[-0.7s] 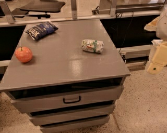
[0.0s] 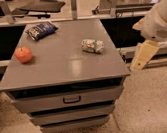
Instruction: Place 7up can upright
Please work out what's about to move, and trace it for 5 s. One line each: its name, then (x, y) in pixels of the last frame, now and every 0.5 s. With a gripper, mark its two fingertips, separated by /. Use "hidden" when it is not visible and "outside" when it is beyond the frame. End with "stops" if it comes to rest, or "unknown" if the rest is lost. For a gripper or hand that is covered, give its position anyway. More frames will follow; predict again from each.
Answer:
white and green 7up can: (93, 46) (93, 46) (93, 46) (93, 46) (93, 46) (93, 45) (93, 42) (92, 38) (91, 33) (90, 32) (89, 36)
robot gripper with yellow fingers: (133, 70)/(132, 62) (116, 63)/(115, 55) (99, 56)/(98, 47) (86, 52)/(86, 41) (85, 52)/(85, 41) (84, 50)/(85, 40) (83, 46)/(84, 37) (83, 40)/(85, 31) (84, 34)/(85, 24) (84, 31)/(85, 21) (84, 34)/(86, 24)

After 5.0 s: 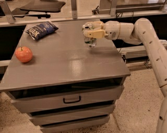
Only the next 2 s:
white and green 7up can: (89, 36) (90, 39) (90, 42) stops
robot gripper with yellow fingers: (84, 34)/(86, 24) (85, 36)/(87, 27) (87, 39)/(88, 31) (91, 42)/(91, 31) (98, 48)/(95, 28)

